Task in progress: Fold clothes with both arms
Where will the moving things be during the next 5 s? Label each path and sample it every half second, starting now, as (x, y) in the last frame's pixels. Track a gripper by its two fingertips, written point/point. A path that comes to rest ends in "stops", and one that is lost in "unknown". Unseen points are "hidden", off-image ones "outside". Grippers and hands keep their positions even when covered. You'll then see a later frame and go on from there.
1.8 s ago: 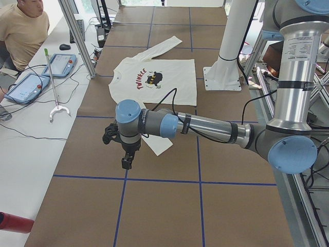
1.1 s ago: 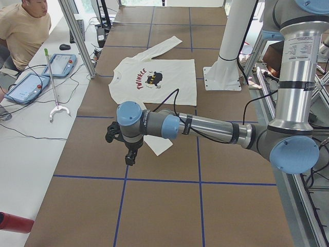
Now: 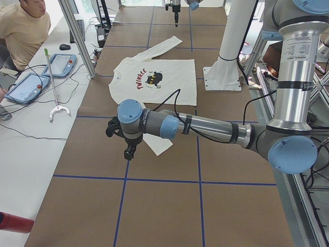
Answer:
robot's left gripper: (132, 157)/(139, 140) (132, 157)/(140, 141) (132, 158)/(140, 141) (132, 158)/(140, 141) (132, 158)/(140, 142) (132, 158)/(140, 141) (131, 157)/(139, 140) (133, 154)/(140, 138) (133, 152)/(140, 136) (132, 151)/(140, 135) (136, 143)/(143, 128)
robot's right gripper: (176, 27)/(176, 24) (174, 34)/(175, 31) (174, 36)/(175, 33) (175, 38)/(175, 36) (173, 39)/(173, 39) (170, 40)/(170, 39) (161, 51)/(161, 51) (142, 69)/(142, 69) (142, 84)/(142, 84) (143, 91)/(143, 91) (143, 92)/(145, 90)

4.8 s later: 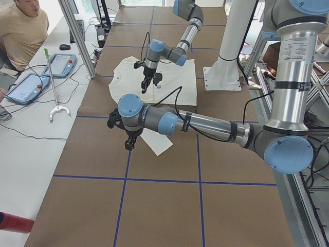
robot's left gripper: (132, 147)/(140, 131) (144, 144)/(148, 129) (152, 153)/(155, 140) (156, 156)/(158, 145) (158, 156)/(160, 148) (159, 156)/(160, 150) (158, 156)/(158, 151) (157, 142)/(157, 142) (154, 103)/(154, 103) (142, 66)/(142, 66) (144, 51)/(144, 51)
robot's right gripper: (143, 93)/(144, 92) (144, 79)/(148, 76) (145, 54)/(151, 52) (148, 45)/(153, 43) (149, 45)/(153, 43) (149, 45)/(153, 42) (149, 44)/(153, 42) (149, 42)/(154, 40) (150, 36)/(154, 34) (152, 28)/(156, 26) (154, 24)/(158, 23)

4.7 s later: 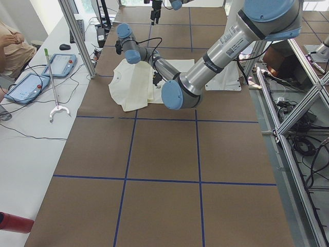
robot's left gripper: (140, 59)/(140, 59) (146, 51)/(146, 51) (149, 52)/(149, 52) (154, 52)/(155, 45) (160, 65)/(160, 58) (162, 73)/(163, 65) (162, 74)/(163, 66) (163, 75)/(163, 66) (163, 74)/(163, 65) (170, 80)/(168, 72) (187, 100)/(183, 93)
robot's right gripper: (153, 26)/(157, 24) (154, 24)/(158, 23) (155, 24)/(158, 23) (157, 30)/(160, 28) (172, 49)/(176, 46) (188, 59)/(192, 56) (192, 62)/(196, 59) (192, 62)/(195, 59) (193, 61)/(194, 61) stops

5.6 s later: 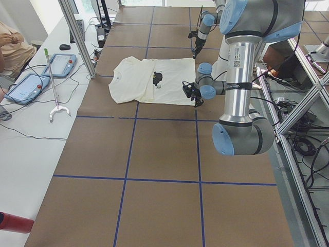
cream long-sleeved shirt: (152, 81) (152, 80) (153, 80) (155, 79) (158, 79) (153, 79) (148, 80) (145, 80) stops
robot's left gripper: (195, 107)/(192, 101) (196, 107)/(195, 104) (196, 103)/(196, 103) (201, 94)/(201, 94) (205, 82)/(205, 82) (184, 81)/(184, 81) (155, 85)/(155, 85) (136, 90)/(136, 90) (131, 97)/(131, 97) (129, 97)/(129, 96) (132, 93)/(131, 87)
robot's right gripper: (194, 59)/(194, 59) (194, 59)/(194, 59) (194, 59)/(194, 59) (197, 54)/(197, 54) (195, 49)/(195, 49) (177, 47)/(177, 47) (153, 48)/(153, 48) (137, 51)/(137, 51) (134, 54)/(134, 54) (134, 55)/(134, 55) (141, 52)/(145, 50)

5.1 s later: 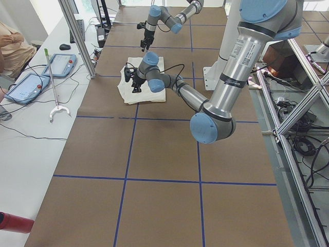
cream long-sleeved shirt: (143, 81) (143, 81) (143, 81) (143, 81) (144, 80) (151, 75) (160, 71) (171, 68) (179, 66) stops
robot's left gripper: (134, 93)/(133, 87) (138, 93)/(137, 87) (138, 92)/(137, 86) (138, 92)/(137, 86) (138, 92)/(137, 86) (138, 91)/(137, 85) (139, 86)/(139, 79) (153, 79)/(152, 73) (169, 81)/(166, 75) (176, 87)/(173, 81) (175, 90)/(172, 85)
robot's right gripper: (144, 52)/(148, 50) (158, 56)/(163, 53) (160, 58)/(165, 55) (160, 59)/(165, 57) (161, 60)/(162, 59) (164, 56)/(164, 56) (189, 47)/(189, 47) (209, 49)/(210, 48) (197, 47)/(202, 44) (184, 44)/(190, 42) (180, 45)/(186, 44)

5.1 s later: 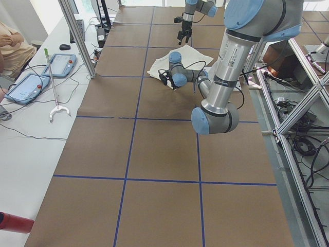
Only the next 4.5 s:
cream long-sleeved shirt: (179, 66) (176, 67) (164, 73) (157, 77) (151, 80) (150, 81) (150, 81) (150, 81) (150, 81) (153, 79)
robot's left gripper: (174, 90)/(172, 86) (167, 89)/(167, 88) (137, 84)/(137, 84) (118, 76)/(117, 75) (130, 72)/(128, 67) (133, 72)/(131, 67) (133, 72)/(131, 67) (133, 71)/(131, 66) (136, 72)/(134, 67) (161, 79)/(159, 74)
robot's right gripper: (180, 46)/(186, 44) (179, 46)/(186, 44) (179, 46)/(185, 44) (178, 47)/(185, 46) (176, 58)/(183, 56) (174, 67)/(181, 65) (175, 69)/(181, 67) (177, 70)/(180, 69) (178, 68)/(179, 68) (180, 64)/(180, 64)

